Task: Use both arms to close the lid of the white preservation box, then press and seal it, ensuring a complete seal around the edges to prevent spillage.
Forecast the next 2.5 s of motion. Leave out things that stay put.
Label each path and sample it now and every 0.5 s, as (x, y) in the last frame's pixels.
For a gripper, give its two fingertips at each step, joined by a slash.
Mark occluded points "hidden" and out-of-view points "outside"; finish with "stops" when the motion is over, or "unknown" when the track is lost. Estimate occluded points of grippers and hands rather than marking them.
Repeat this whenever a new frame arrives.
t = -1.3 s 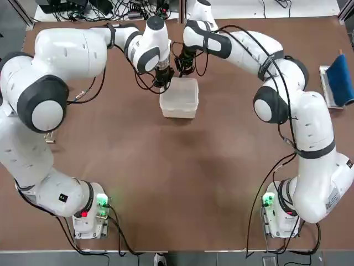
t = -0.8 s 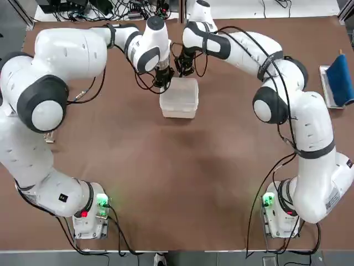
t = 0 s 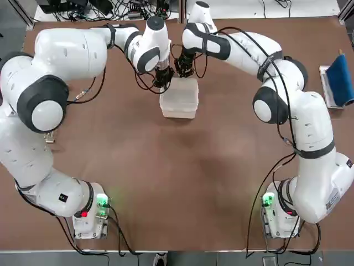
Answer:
left gripper: (165, 90)/(165, 88) (161, 82)/(163, 79) (150, 59)/(151, 51) outside outside outside
right gripper: (180, 79)/(181, 79) (184, 69)/(186, 70) (196, 28)/(207, 38) outside outside outside

